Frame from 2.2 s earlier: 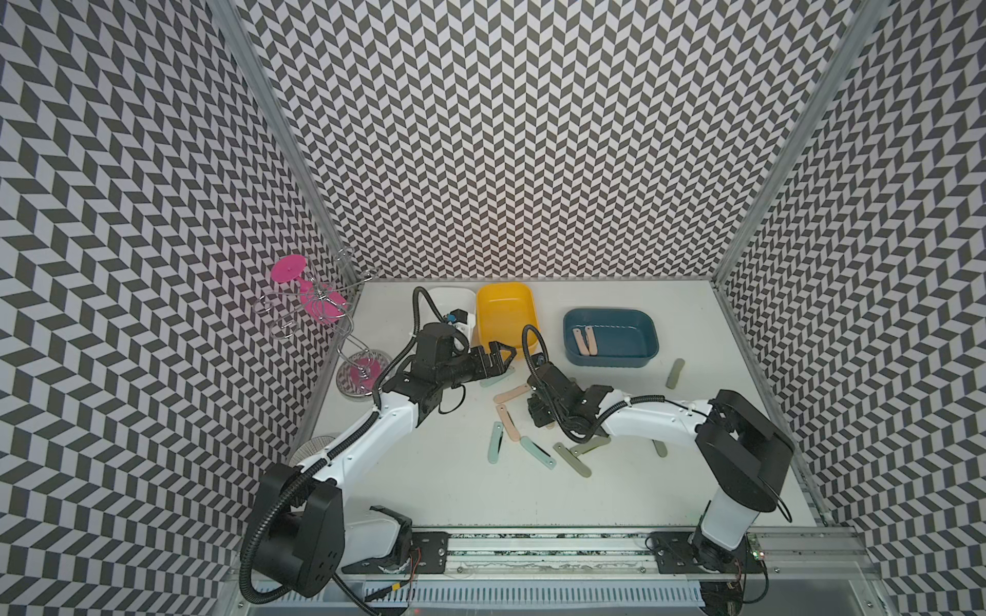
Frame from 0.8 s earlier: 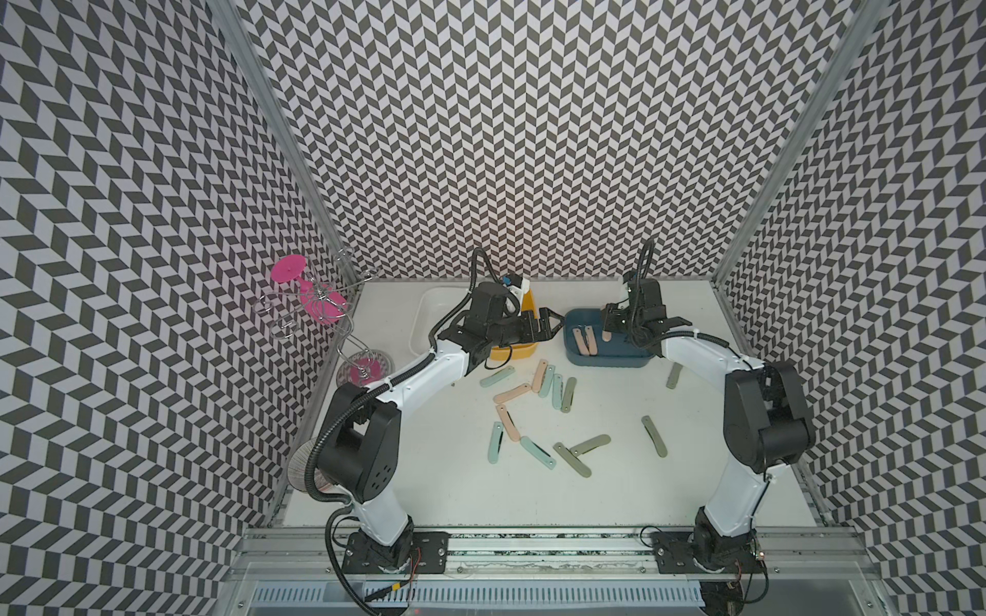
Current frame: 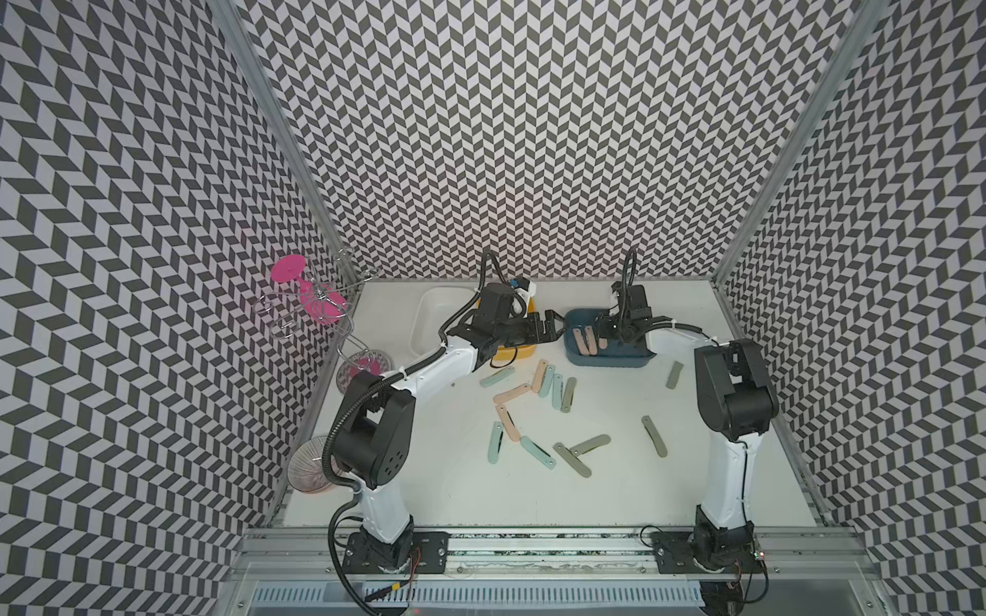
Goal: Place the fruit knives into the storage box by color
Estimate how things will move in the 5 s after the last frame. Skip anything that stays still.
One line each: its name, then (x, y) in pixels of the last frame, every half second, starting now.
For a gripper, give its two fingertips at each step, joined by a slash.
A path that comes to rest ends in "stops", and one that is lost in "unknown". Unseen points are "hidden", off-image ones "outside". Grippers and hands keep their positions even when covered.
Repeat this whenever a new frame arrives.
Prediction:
robot's left gripper: (543, 329)/(570, 324) (543, 328)/(570, 324) (543, 328)/(570, 324) (543, 329)/(569, 325) (533, 336)/(561, 333) (506, 364)/(534, 359) (471, 362)/(499, 353) (461, 363)/(488, 353) stops
robot's right gripper: (597, 323)/(602, 323) (597, 330)/(602, 330) (594, 330)/(605, 331) (600, 310)/(614, 312) (600, 314)/(614, 317) (565, 355)/(579, 353) (513, 412)/(529, 402) (504, 433)/(519, 422) (507, 434)/(519, 425) stops

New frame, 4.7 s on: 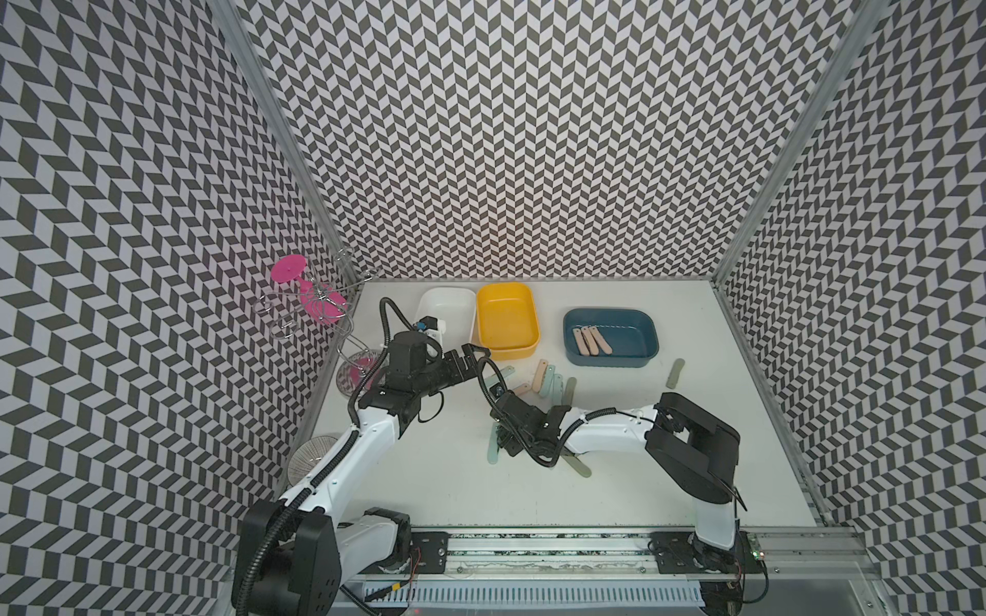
pink folding fruit knife: hidden hidden hidden (532, 379) (599, 313) (618, 311) (610, 328) (610, 335) stops
robot's left gripper: (462, 362)/(489, 352) (462, 361)/(489, 351) (463, 359)/(489, 348) (466, 350)/(492, 339) (518, 324)/(544, 317) (549, 317)/(576, 312) (548, 316)/(574, 311) (547, 314)/(573, 308) (548, 315)/(573, 309) (548, 315)/(573, 309) (543, 323)/(569, 316)
robot's right gripper: (503, 431)/(512, 423) (505, 430)/(511, 425) (506, 418)/(512, 414) (528, 380)/(534, 377) (593, 320)/(600, 319) (610, 315)/(616, 315) (607, 329)/(613, 329) (611, 335)/(617, 335) (606, 337)/(612, 337) (603, 336)/(615, 337) (605, 310)/(620, 312)

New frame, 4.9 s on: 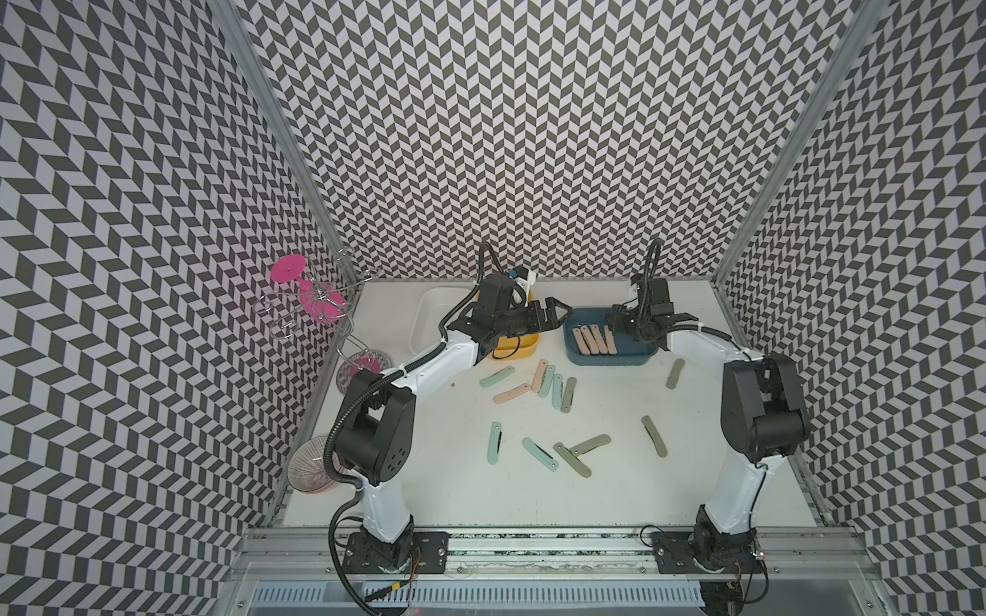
robot's left gripper: (546, 317)/(572, 311) (528, 343)/(555, 337) (490, 371)/(517, 363) (480, 365)/(506, 356) stops
robot's right gripper: (605, 316)/(620, 318) (587, 318)/(603, 319) (536, 362)/(553, 359) (525, 375)/(542, 372) (525, 378)/(543, 374) (526, 374)/(544, 371) (522, 376)/(540, 372) (528, 375)/(543, 372) (529, 381)/(539, 378) stops

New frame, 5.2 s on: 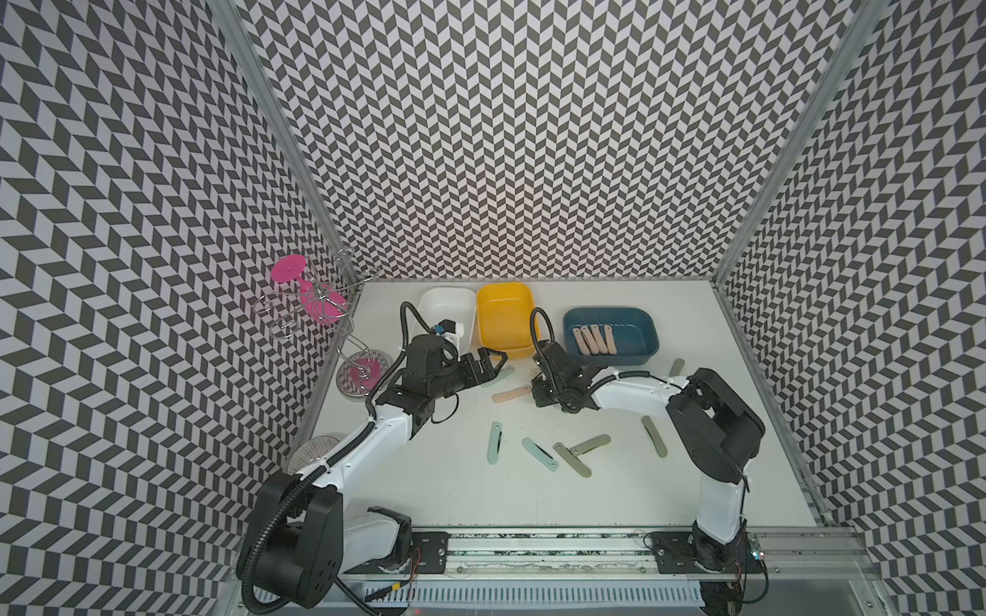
pink folding fruit knife: (538, 376) (550, 371) (601, 314) (623, 314) (625, 325) (621, 335) stops
robot's left gripper: (481, 365)/(506, 356) (488, 358)/(513, 348) (523, 328)/(549, 321) (538, 329)/(564, 322) (539, 329)/(565, 323) (540, 329)/(565, 323) (539, 328)/(564, 322) (538, 329)/(564, 322) (514, 356)/(541, 350) (466, 371)/(493, 361) (458, 369)/(485, 358)
robot's right gripper: (537, 390)/(542, 389) (546, 382)/(552, 381) (595, 322)/(600, 322) (619, 319)/(625, 319) (620, 327)/(625, 327) (617, 334)/(622, 334) (615, 337)/(623, 337) (613, 327)/(624, 328) (571, 334)/(586, 332) (515, 397)/(534, 391) (507, 410)/(528, 405)

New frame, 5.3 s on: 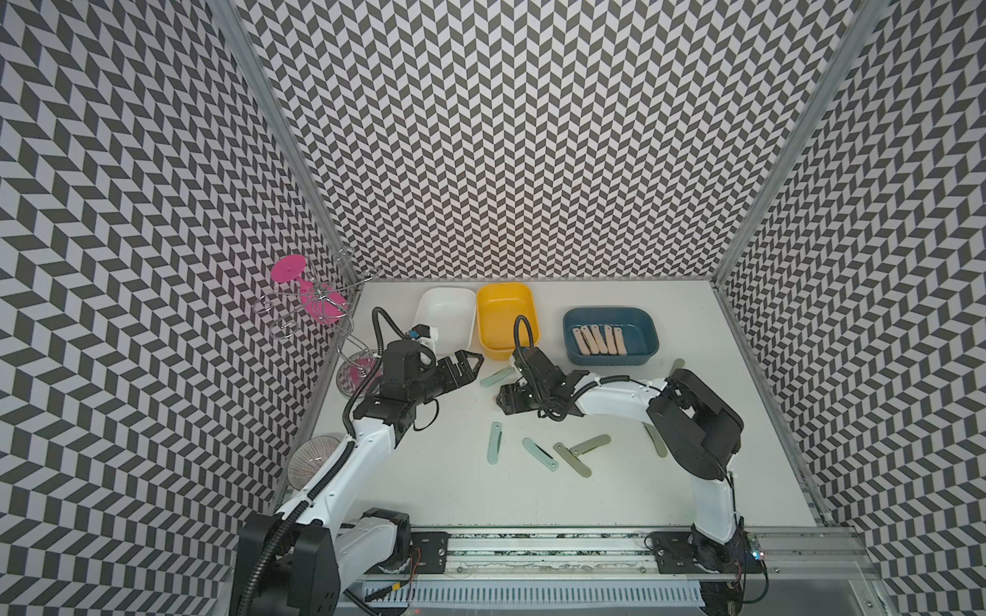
pink folding fruit knife: (512, 394) hidden hidden hidden hidden (532, 399) stops
robot's left gripper: (455, 369)/(482, 357) (456, 371)/(481, 359) (457, 371)/(483, 359) (457, 371)/(483, 358) (459, 368)/(484, 356) (469, 355)/(494, 344) (473, 354)/(498, 343) (477, 356)/(502, 346) stops
robot's right gripper: (498, 400)/(519, 396) (493, 389)/(513, 383) (499, 390)/(511, 384) (508, 388)/(514, 385) (517, 392)/(523, 389) (528, 373)/(533, 371) (525, 386)/(539, 378) (532, 409)/(546, 399) (529, 406)/(537, 400) (530, 404)/(534, 401) (525, 404)/(539, 395)

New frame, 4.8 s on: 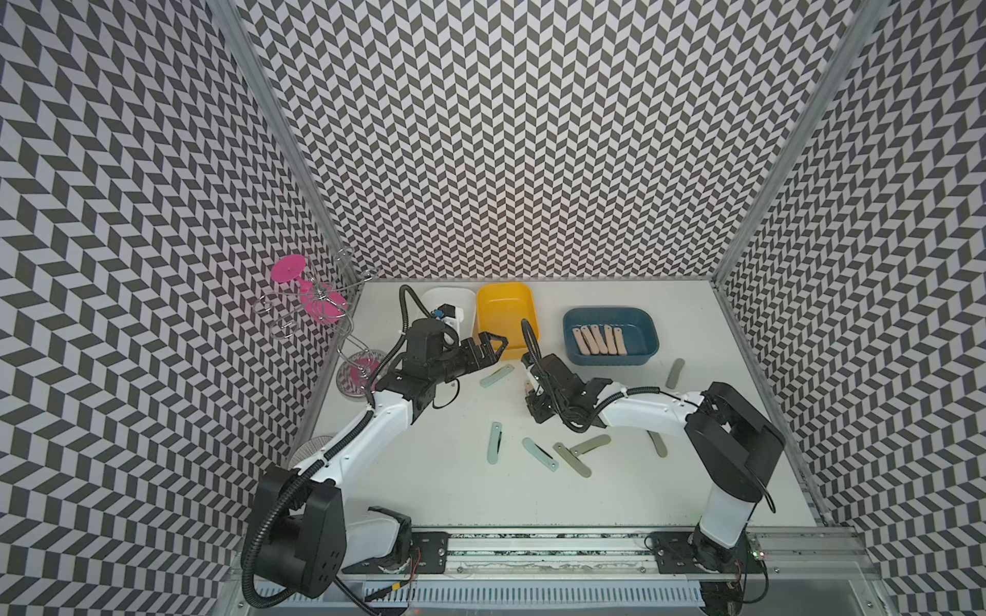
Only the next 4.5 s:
pink folding fruit knife: (532, 391) hidden hidden hidden hidden (562, 348) (622, 319) (632, 323) (630, 331) (629, 339)
robot's left gripper: (481, 351)/(507, 341) (482, 352)/(508, 341) (482, 352)/(508, 342) (484, 352)/(510, 342) (486, 348)/(512, 338) (497, 342)/(524, 334) (536, 323)/(564, 318) (549, 322)/(575, 316) stops
robot's right gripper: (528, 399)/(533, 396) (525, 411)/(542, 401) (522, 398)/(530, 395) (524, 397)/(529, 395) (531, 383)/(535, 381) (559, 350)/(564, 349) (618, 319)/(623, 319) (629, 323)/(634, 323) (630, 322)/(635, 322) (628, 331)/(635, 330)

